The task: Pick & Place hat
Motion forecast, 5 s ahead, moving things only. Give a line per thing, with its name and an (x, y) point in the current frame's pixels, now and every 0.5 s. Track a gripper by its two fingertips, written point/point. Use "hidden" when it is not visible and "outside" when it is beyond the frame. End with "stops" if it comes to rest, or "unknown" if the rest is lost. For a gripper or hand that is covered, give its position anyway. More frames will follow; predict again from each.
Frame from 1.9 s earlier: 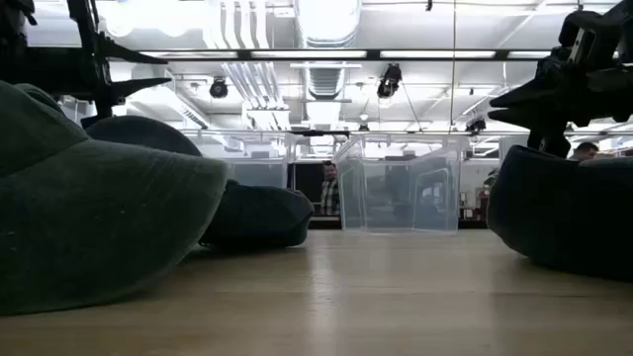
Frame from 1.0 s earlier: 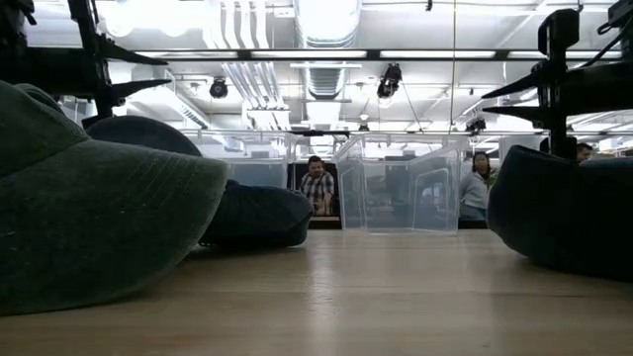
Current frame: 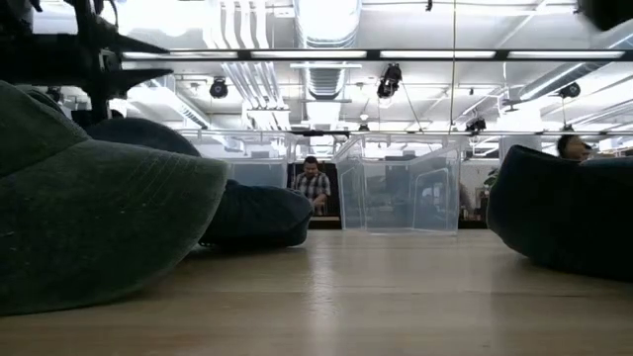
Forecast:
dark blue baseball cap: (579, 213) (579, 213) (573, 215) (554, 221) (496, 121) (431, 47) (404, 92) (398, 141) (411, 155) (423, 168) (442, 170)
green baseball cap: (84, 203) (93, 201) (99, 200) stops
clear plastic bin: (400, 183) (400, 183) (400, 183) (400, 183) (400, 183) (400, 183) (400, 183) (403, 182) (413, 181) (422, 180) (439, 179)
robot's left gripper: (173, 69)/(173, 54) (156, 91)/(155, 74) (152, 87)/(151, 70) (158, 81)/(158, 64) outside outside outside stops
robot's right gripper: outside outside outside outside (603, 104)/(604, 105) (455, 24)/(455, 24) (423, 90)/(423, 90) (414, 129)/(414, 129) (425, 137)/(433, 142) (453, 127)/(468, 135) (481, 112)/(497, 118)

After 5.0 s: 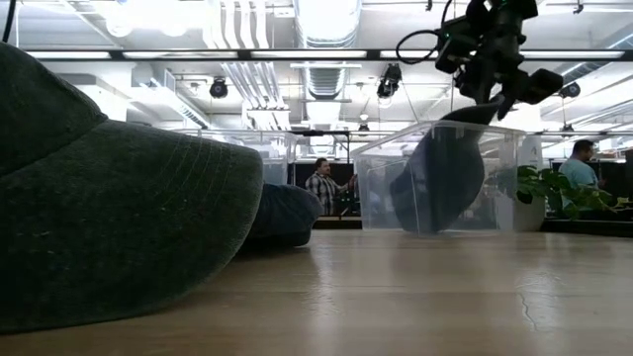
dark grey baseball cap: hidden hidden hidden hidden hidden hidden (174, 103) (258, 4) (300, 12) (328, 22) (348, 28)
navy denim cap: (257, 218) (257, 218) (257, 218) (257, 218) (257, 218) (259, 218) (266, 219) (279, 220) stops
green baseball cap: (99, 200) (99, 200) (99, 200) (99, 200) (100, 200) (105, 204) (119, 215) (139, 237) stops
robot's left gripper: outside outside (134, 87)/(131, 84) (114, 72)/(112, 59) (120, 122)/(116, 108) (113, 134)/(105, 108) (157, 35)/(156, 34) outside outside outside outside
robot's right gripper: (481, 112)/(497, 118) (499, 86)/(510, 91) (532, 12)/(540, 26) outside outside outside outside outside (392, 43)/(397, 50) (364, 34)/(368, 41) (345, 59)/(349, 67)

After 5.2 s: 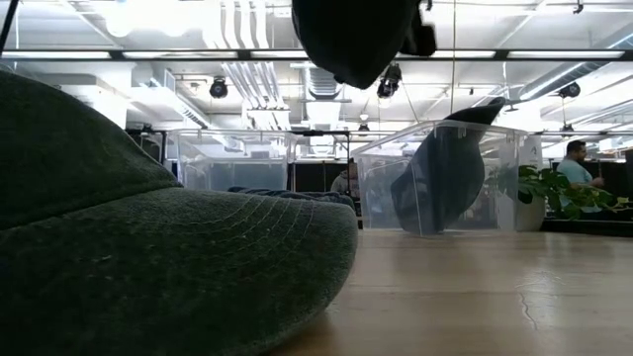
dark grey baseball cap: (354, 30) (374, 31) (376, 27) (377, 24) (384, 20) (383, 31) (383, 33) (353, 46) (358, 58) (372, 69) (378, 75)
robot's left gripper: outside outside outside outside outside outside outside outside (343, 13)/(343, 13) (359, 26)/(359, 27) (360, 28)/(360, 31)
robot's right gripper: (356, 13)/(358, 22) (347, 26)/(350, 33) (348, 42)/(351, 49) (353, 17)/(356, 25) (335, 21)/(338, 29) (380, 32)/(383, 38) (389, 3)/(392, 10) outside/(460, 5) outside/(416, 26) (380, 26)/(394, 51) (387, 46)/(388, 47)

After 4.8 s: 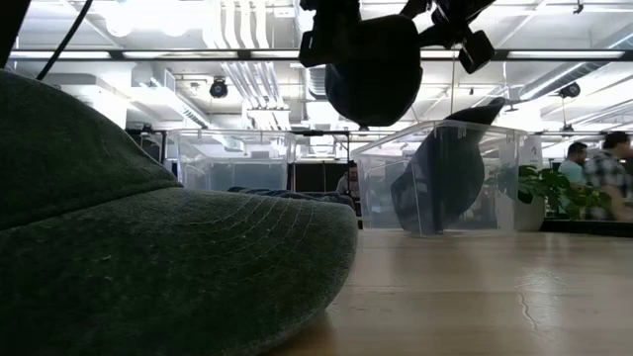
dark blue baseball cap: (442, 170) (442, 170) (442, 170) (442, 170) (450, 172) (457, 173) (469, 172) stops
dark grey baseball cap: (375, 71) (382, 81) (405, 98) (416, 126) (431, 149) (445, 166) (457, 166) stops
clear plastic bin: (440, 179) (440, 179) (440, 179) (440, 179) (444, 176) (447, 173) (457, 172) stops
robot's left gripper: (359, 27)/(359, 28) (360, 20)/(360, 29) outside outside outside outside outside outside (233, 50)/(238, 46) (149, 112)/(158, 102) (139, 176)/(154, 163)
robot's right gripper: (385, 39)/(393, 52) (398, 56)/(398, 57) (450, 75)/(450, 76) (465, 85)/(465, 85) (477, 97)/(478, 97) (489, 108)/(491, 109) (480, 107)/(497, 113) (466, 68)/(474, 77) (494, 11)/(500, 26) (524, 2)/(531, 21) outside

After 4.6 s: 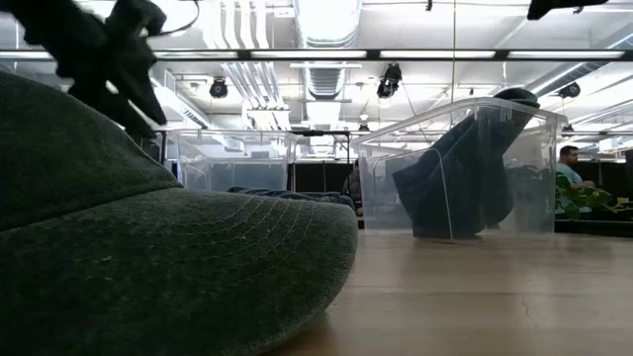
dark blue baseball cap: (472, 172) (472, 172) (472, 172) (479, 172) (492, 172) (505, 172) (507, 172) stops
dark grey baseball cap: (460, 166) (460, 166) (460, 166) (468, 167) (480, 167) (493, 168) (496, 168) stops
navy denim cap: (279, 220) (279, 210) (279, 200) (312, 201) (368, 209) (424, 217) (435, 215) (432, 211) (396, 188) (356, 28) (361, 38)
clear plastic bin: (459, 172) (459, 172) (459, 172) (467, 172) (480, 173) (493, 174) (496, 174) (497, 174) stops
robot's left gripper: (156, 119)/(164, 108) (147, 178)/(162, 164) (169, 201)/(181, 187) (195, 209)/(207, 193) (265, 198)/(276, 178) (330, 207)/(343, 186) (344, 195)/(355, 173) (354, 176)/(364, 161) (347, 118)/(348, 118) outside outside
robot's right gripper: outside/(533, 18) outside outside outside outside outside outside outside outside outside (430, 6)/(434, 12)

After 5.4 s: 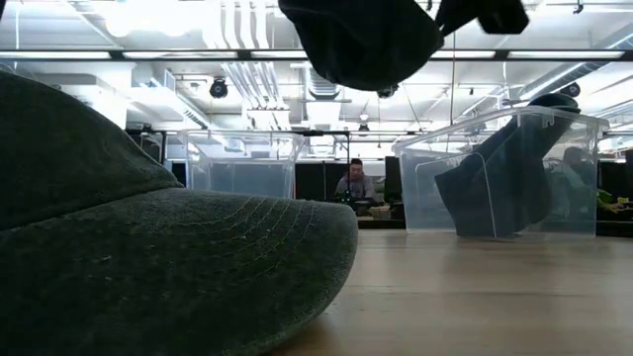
navy denim cap: (361, 36) (359, 39) (350, 49) (330, 58) (342, 28) (322, 97) (338, 3) (362, 12) (367, 11) (368, 12) (369, 33)
robot's right gripper: (435, 33)/(438, 38) outside (307, 67)/(311, 74) (361, 46)/(364, 51) (385, 53)/(388, 57) outside (406, 26)/(410, 33) (369, 3)/(372, 9) (443, 24)/(447, 28) (408, 34)/(412, 39) (349, 13)/(352, 18)

